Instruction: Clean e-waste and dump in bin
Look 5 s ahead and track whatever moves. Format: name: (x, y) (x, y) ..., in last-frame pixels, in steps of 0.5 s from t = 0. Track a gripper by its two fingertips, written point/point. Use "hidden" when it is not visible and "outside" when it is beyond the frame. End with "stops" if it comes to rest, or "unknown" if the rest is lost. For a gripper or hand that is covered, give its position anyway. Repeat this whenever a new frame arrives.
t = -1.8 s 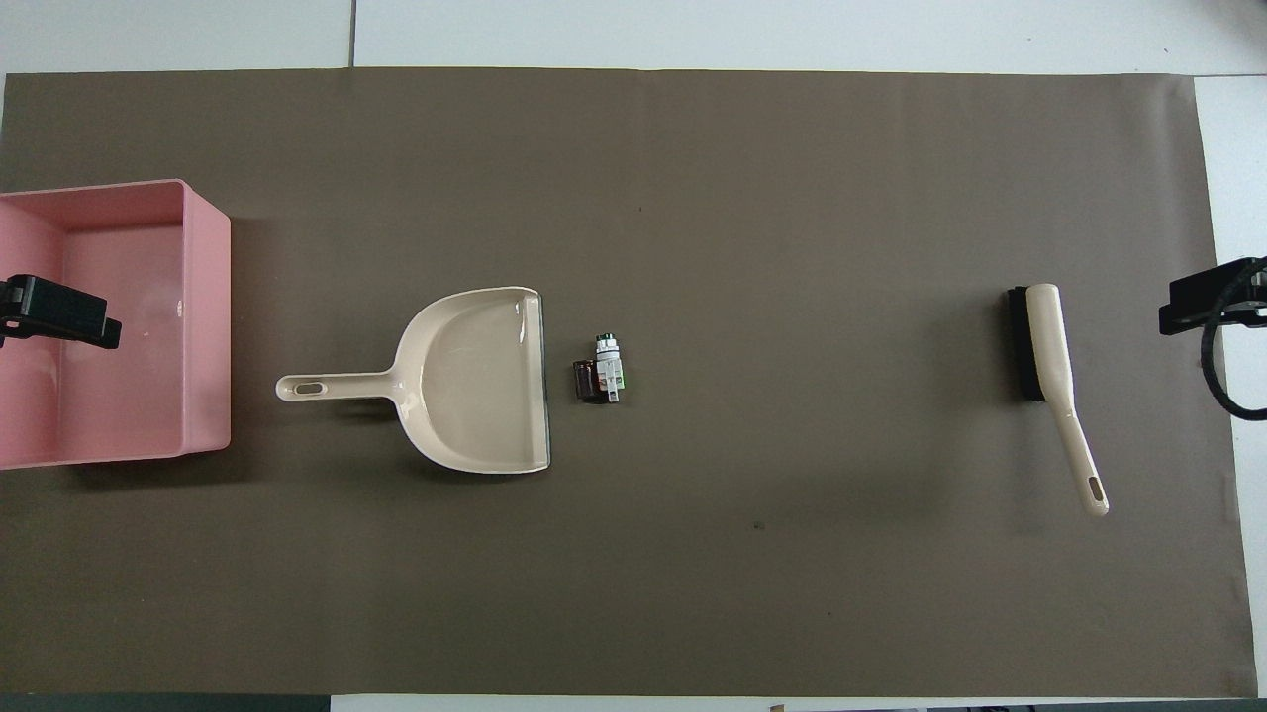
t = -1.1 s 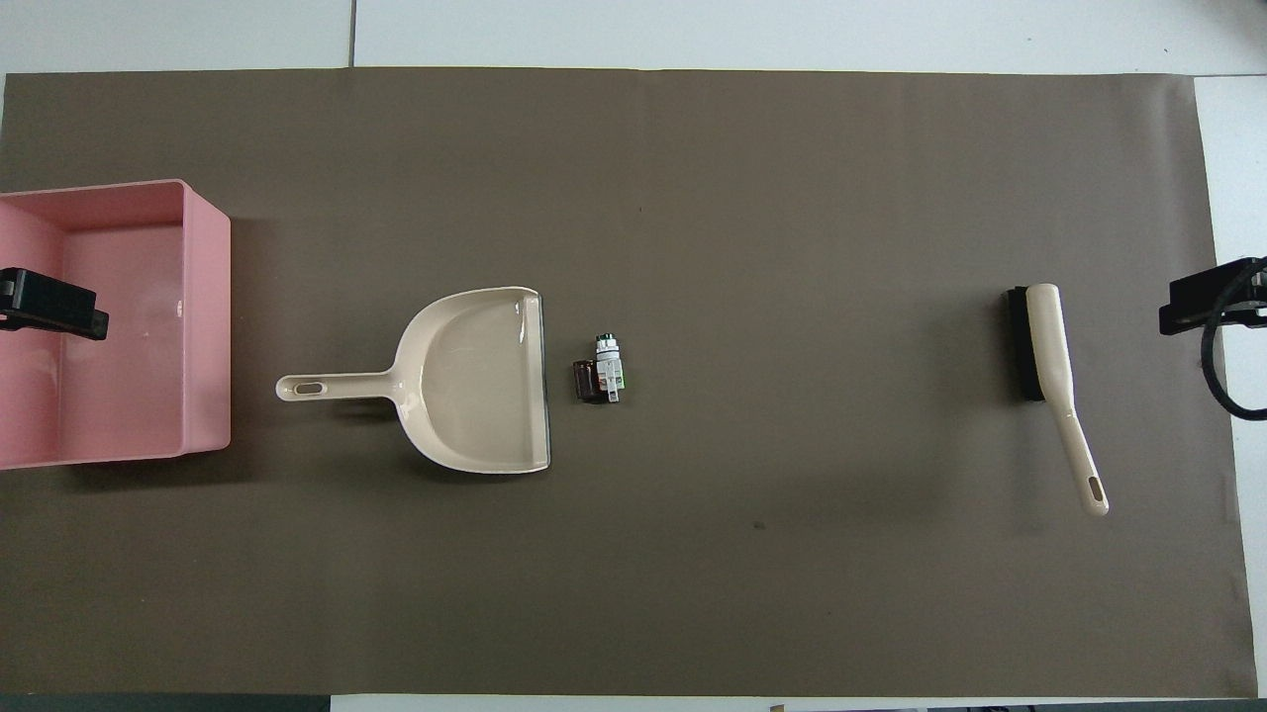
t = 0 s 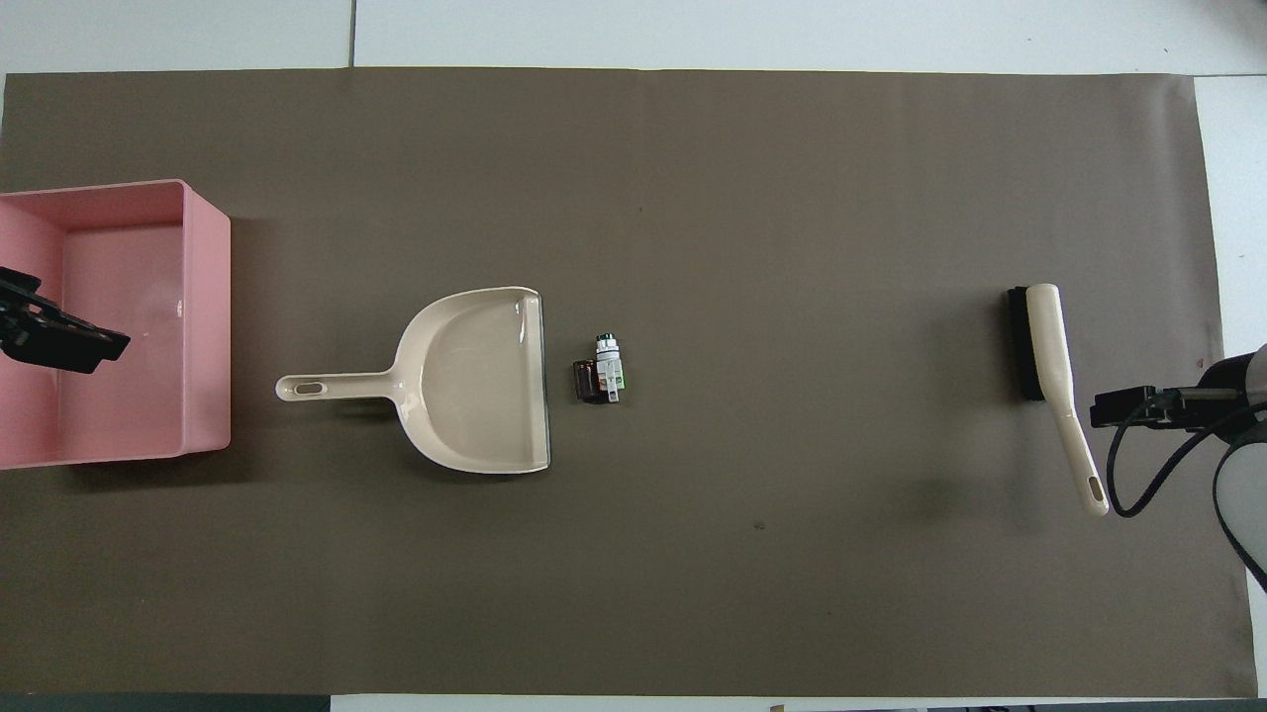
beige hand brush with black bristles: (1053, 386) (1053, 386) (1053, 386) (1055, 386) (1048, 376) (968, 362) (824, 382) (727, 393) (650, 408) (574, 435) (528, 437)
small black electronic component: (586, 380) (586, 380) (586, 380) (586, 380) (586, 380) (586, 380) (586, 380) (586, 380) (586, 380) (489, 392) (443, 391)
grey and green switch: (610, 368) (610, 368) (610, 368) (610, 368) (610, 368) (610, 368) (610, 368) (610, 368) (609, 368) (523, 398) (478, 408)
robot's left gripper: (107, 342)/(24, 287) (230, 382)/(194, 303) (312, 394)/(291, 319) (336, 419)/(325, 348) (364, 417)/(356, 350) (372, 396)/(368, 366) (367, 391)/(364, 366) (356, 394)/(354, 369) (365, 397)/(363, 372) stops
robot's right gripper: (1192, 417)/(1101, 414) (1132, 443)/(1054, 439) (1120, 448)/(1046, 450) (1104, 452)/(1057, 453) (1084, 447)/(1063, 448) (995, 424)/(972, 424) (846, 458)/(824, 461) (750, 461)/(728, 464) (686, 475)/(665, 480) (599, 510)/(578, 514) (550, 510)/(529, 514)

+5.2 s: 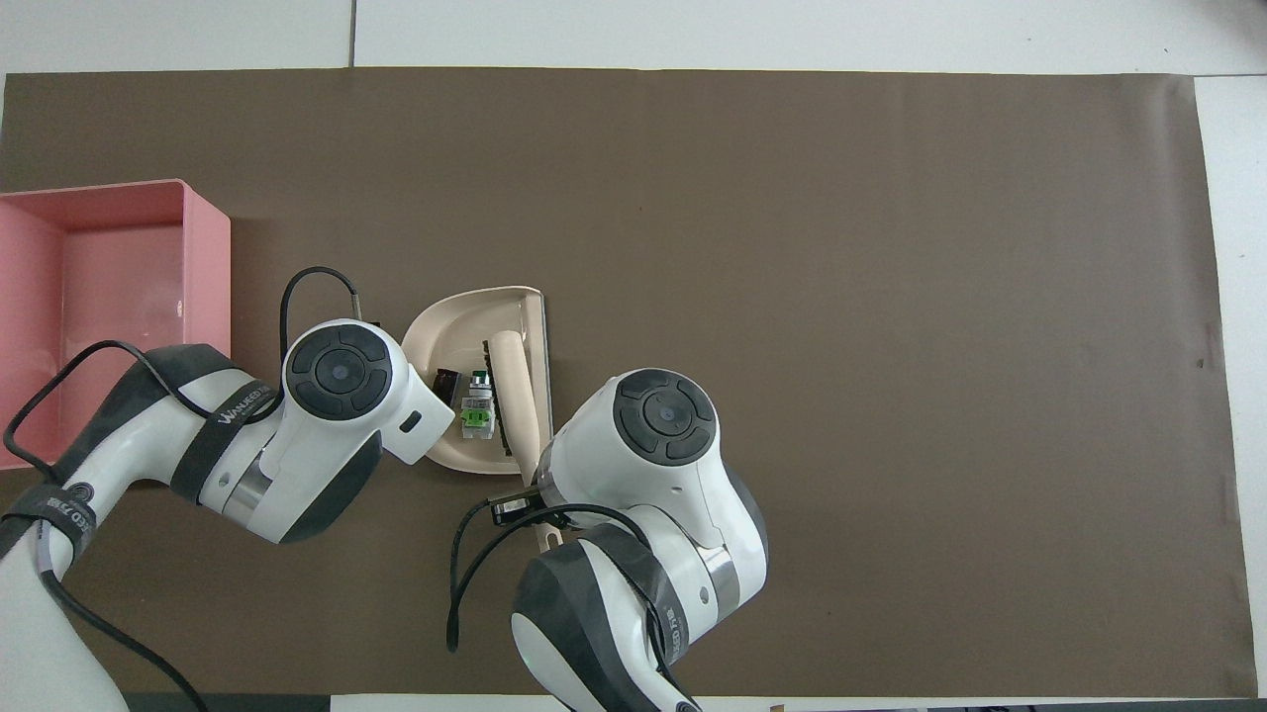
beige dustpan: (447, 382) (396, 359) (269, 330) (125, 310) (24, 314) (0, 334) (0, 338) (0, 327) (1, 320) (91, 315) (311, 346)
beige hand brush with black bristles: (521, 431) (719, 387) (942, 355) (1036, 363) (1041, 379) (1032, 386) stops
small black electronic component: (443, 388) (382, 364) (260, 337) (116, 321) hidden hidden (32, 344) (164, 359) (174, 366) hidden hidden
grey and green switch: (477, 405) (426, 383) (296, 358) (151, 343) (35, 345) hidden (14, 364) hidden hidden hidden hidden
robot's left gripper: (374, 393)/(372, 368) (368, 385)/(367, 360) (200, 349)/(201, 321) (38, 336)/(36, 307) outside outside outside outside outside outside (195, 345)/(198, 316)
robot's right gripper: (555, 512)/(534, 516) (759, 441)/(734, 440) (993, 402)/(970, 401) (1085, 434)/(1063, 434) (1069, 447)/(1049, 447) (1061, 455)/(1040, 455) (1101, 436)/(1032, 439) (1235, 343)/(1138, 340) outside/(1240, 318) outside/(1216, 315) outside/(1189, 321)

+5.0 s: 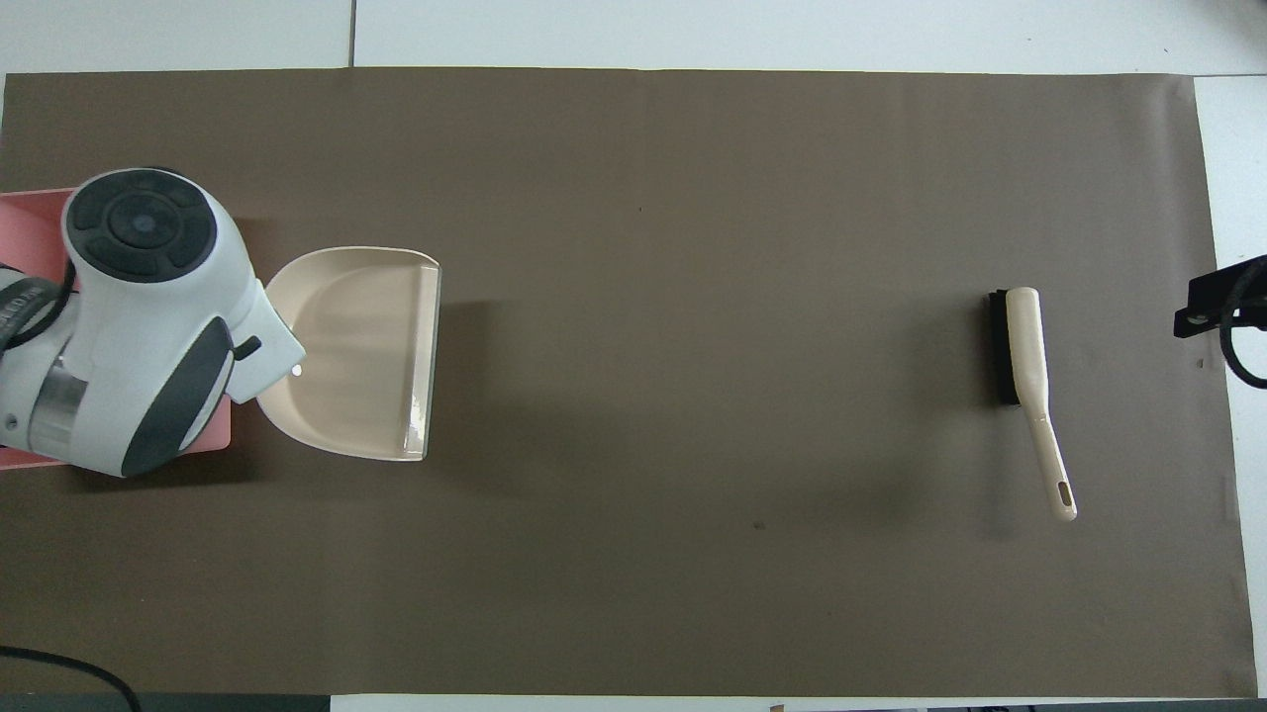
beige dustpan: (323, 348) (438, 377) (462, 378) stops
robot's left gripper: (207, 345)/(211, 317) (357, 372)/(361, 347) (386, 375)/(388, 351) (340, 411)/(332, 346) (271, 393)/(210, 337) (222, 336)/(134, 317) (151, 311)/(48, 311) (118, 345)/(9, 346) (113, 318)/(7, 317) stops
robot's right gripper: outside/(1189, 321) outside/(1187, 323) (1260, 334)/(1140, 318) stops

